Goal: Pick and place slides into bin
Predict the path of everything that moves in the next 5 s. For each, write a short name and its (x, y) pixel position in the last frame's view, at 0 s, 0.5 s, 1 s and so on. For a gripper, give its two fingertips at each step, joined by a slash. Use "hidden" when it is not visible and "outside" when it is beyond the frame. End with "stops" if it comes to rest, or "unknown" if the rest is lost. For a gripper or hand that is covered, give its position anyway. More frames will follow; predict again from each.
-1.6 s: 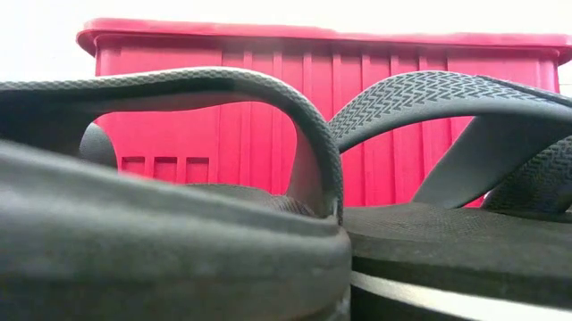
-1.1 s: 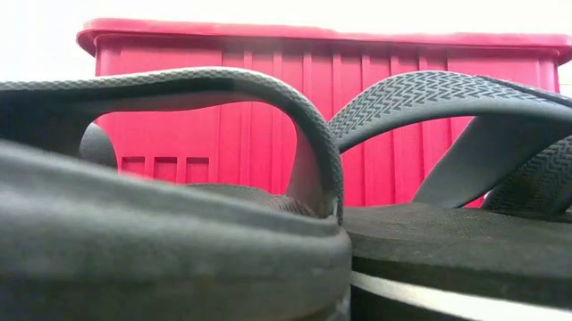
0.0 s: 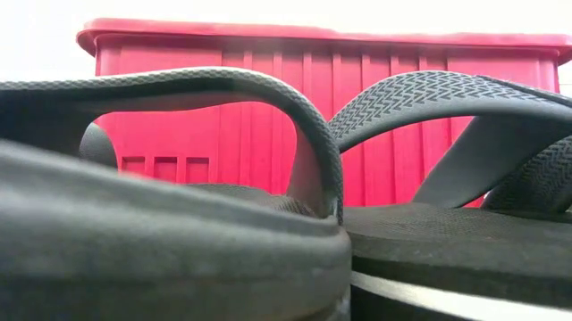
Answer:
black slide sandal: (49, 178) (49, 178) (49, 178) (49, 178) (49, 178) (49, 178) (49, 178) (49, 178) (41, 178) (31, 178) hidden
left gripper: outside outside outside outside outside outside (2, 82)/(49, 61) (7, 110)/(56, 104) (7, 122)/(52, 131) (4, 124)/(42, 142) (0, 121)/(26, 139)

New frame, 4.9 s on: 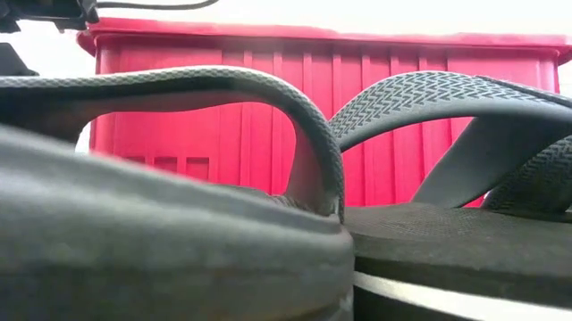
black slide sandal: hidden hidden hidden (18, 147) (23, 52) (34, 22) hidden hidden (195, 12) hidden hidden
left gripper: (0, 120)/(27, 138) (0, 128)/(19, 143) (0, 130)/(14, 143) (0, 111)/(17, 124) outside outside outside outside outside (189, 67)/(204, 67) (195, 81)/(209, 81)

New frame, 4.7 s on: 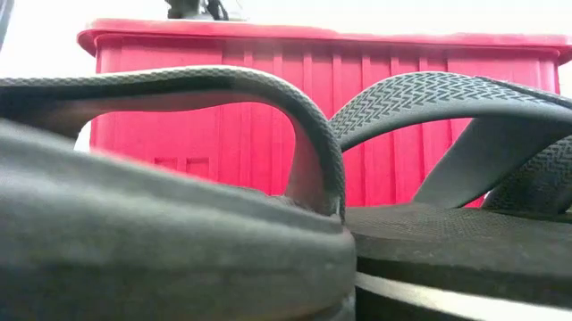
left gripper: (189, 67)/(204, 67) (199, 91)/(213, 91) (208, 116)/(222, 116) (204, 120)/(231, 120) (200, 119)/(238, 119) (187, 90)/(231, 90) (169, 32)/(197, 37) outside outside outside (58, 16)/(73, 64)

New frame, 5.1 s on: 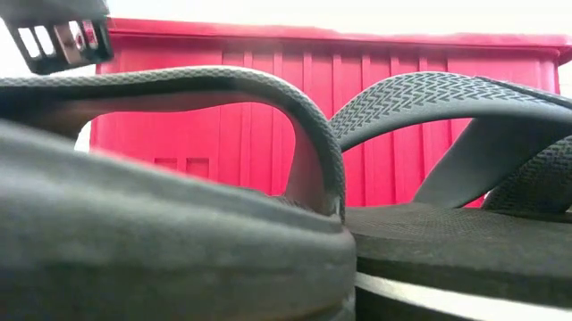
black slide sandal: (168, 205) (168, 205) (168, 209) (144, 211) (126, 201) (109, 127) hidden hidden (264, 3) (247, 18) hidden
left gripper: (58, 16)/(73, 64) (94, 61)/(107, 125) (94, 58)/(116, 141) (57, 31)/(102, 143) (51, 57)/(91, 144) (67, 13)/(98, 71) outside outside outside (234, 5)/(250, 9) (235, 39)/(251, 42)

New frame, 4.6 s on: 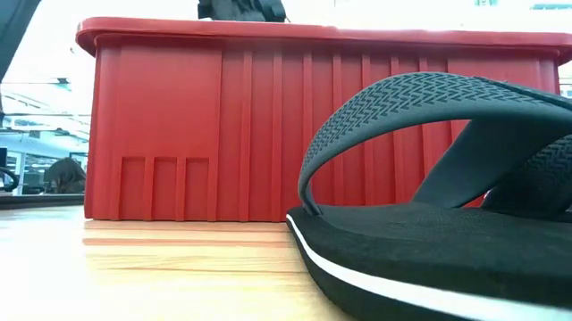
left gripper: (234, 5)/(250, 9) (235, 48)/(251, 50) (236, 90)/(252, 91) (234, 116)/(255, 116) (228, 116)/(262, 116) (223, 116)/(268, 116) outside outside outside outside outside

